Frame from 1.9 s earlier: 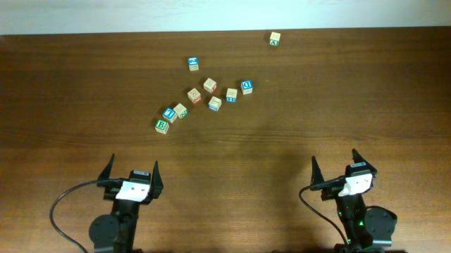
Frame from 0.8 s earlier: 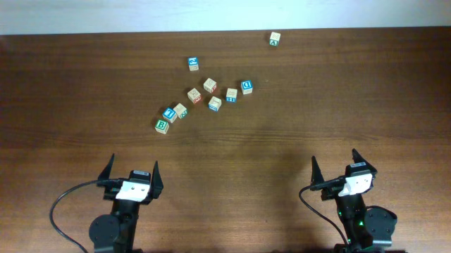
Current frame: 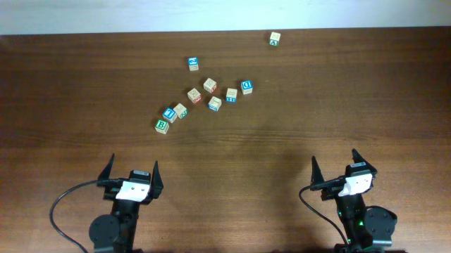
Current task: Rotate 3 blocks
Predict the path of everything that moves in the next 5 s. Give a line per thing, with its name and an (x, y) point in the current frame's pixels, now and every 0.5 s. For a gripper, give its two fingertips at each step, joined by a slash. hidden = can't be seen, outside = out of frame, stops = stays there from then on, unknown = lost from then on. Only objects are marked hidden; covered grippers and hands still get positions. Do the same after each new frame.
blue D letter block: (247, 87) (247, 87) (247, 87) (247, 87) (247, 87) (247, 87) (247, 87) hidden (254, 114) (257, 144) (258, 151)
robot's left gripper: (115, 156)/(153, 162) (115, 156)/(153, 162) (115, 156)/(153, 162) (115, 156)/(153, 162) (117, 155)/(155, 161) (117, 110)/(156, 122) (128, 72)/(160, 81) (132, 80)/(163, 87) (132, 80)/(163, 87) (132, 80)/(163, 87) (134, 91)/(163, 93)
robot's right gripper: (314, 158)/(351, 151) (314, 157)/(351, 151) (314, 158)/(351, 151) (314, 157)/(351, 151) (314, 157)/(350, 150) (312, 140)/(348, 130) (291, 73)/(317, 73) (237, 79)/(257, 76) (247, 90)/(252, 90) (256, 145)/(273, 144) (285, 66)/(310, 70)

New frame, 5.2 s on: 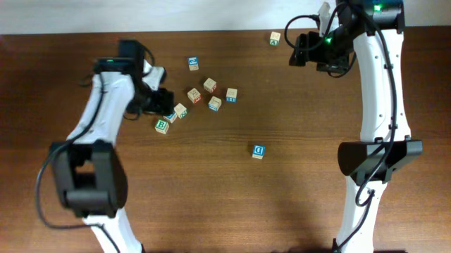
green B letter block: (162, 126) (194, 136) (225, 145) stops
wooden block with green N side: (180, 110) (180, 110) (180, 110) (180, 110) (180, 110) (181, 110) (191, 117) (206, 129) (213, 137) stops
blue-topped block marked 1: (170, 115) (170, 115) (170, 115) (170, 115) (170, 115) (172, 116) hidden hidden (181, 116) stops
robot's left gripper: (149, 108)/(172, 109) (168, 128)/(177, 128) (222, 147)/(239, 151) (159, 94)/(186, 100) (164, 112)/(174, 114) (191, 126)/(209, 133) (166, 109)/(185, 108) (181, 122)/(201, 121) (185, 144)/(206, 149) (161, 90)/(192, 91) (178, 117)/(202, 116)
robot's right gripper: (290, 64)/(316, 69) (291, 64)/(317, 68) (294, 66)/(320, 69) (295, 66)/(321, 70) (294, 66)/(321, 70) (294, 66)/(321, 70) (294, 66)/(321, 70) (294, 66)/(321, 70) (294, 66)/(321, 69) (295, 88)/(321, 84) (257, 148)/(275, 149)

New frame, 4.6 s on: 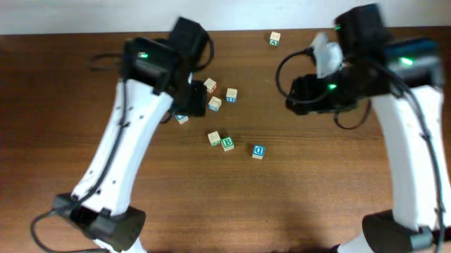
blue D letter block: (258, 151) (258, 151) hidden (233, 143) (233, 143) hidden hidden hidden hidden hidden (260, 134)
green B letter block: (228, 143) (228, 143) (228, 143) (223, 146) (219, 148) (221, 148) (224, 148) hidden hidden hidden (250, 136)
wooden block with green N side: (214, 138) (214, 138) (214, 138) (214, 138) hidden hidden (209, 153) hidden hidden hidden (240, 137)
robot's left gripper: (166, 105)/(196, 107) (166, 114)/(190, 110) (144, 114)/(178, 104) (147, 116)/(181, 107) (117, 123)/(149, 108) (117, 125)/(148, 109) (116, 126)/(148, 110) (118, 121)/(147, 106) (117, 120)/(148, 104) (119, 120)/(149, 104) (152, 113)/(164, 108)
robot's right gripper: (290, 108)/(314, 106) (252, 145)/(269, 147) (245, 138)/(253, 139) (227, 143)/(238, 142) (204, 128)/(219, 124) (201, 138)/(207, 136) (199, 146)/(213, 142) (195, 156)/(198, 155) (205, 157)/(208, 156) (226, 140)/(228, 139) (254, 106)/(258, 106)

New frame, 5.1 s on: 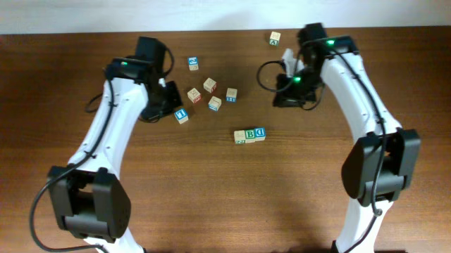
robot's left gripper: (170, 110)/(170, 110) (226, 126)/(226, 126) (230, 132)/(230, 132) (229, 131)/(229, 131) (227, 129)/(227, 129) (230, 131)/(230, 131) (233, 140)/(233, 140) (233, 135)/(233, 135) stops
robot's right gripper: (273, 105)/(276, 106) (281, 123)/(281, 123) (265, 129)/(265, 129) (265, 136)/(266, 136) (286, 124)/(286, 124) (275, 128)/(275, 128) (271, 134)/(271, 134) (269, 133)/(269, 133) (264, 133)/(264, 133) stops

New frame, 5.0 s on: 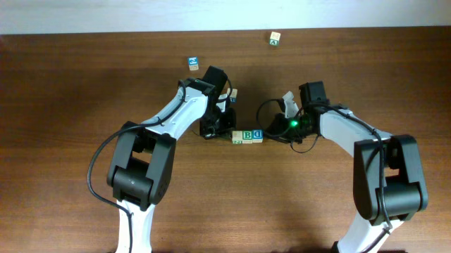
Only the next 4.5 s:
blue D letter block: (257, 136) (251, 134) (236, 136) stops
green B letter block: (247, 136) (240, 135) (237, 140) stops
robot's left gripper: (232, 135)/(232, 135) (227, 134)/(227, 134) (232, 135)/(232, 135) (210, 117)/(210, 117) (145, 74)/(188, 73) (145, 74)/(188, 72) (146, 74)/(188, 73) (138, 56)/(181, 58) (106, 151)/(147, 152) (106, 160)/(146, 159)
robot's right gripper: (263, 134)/(263, 134) (256, 131)/(256, 131) (235, 133)/(236, 133) (234, 123)/(241, 125) (320, 145)/(364, 136) (334, 141)/(378, 135) (312, 157)/(348, 152) stops

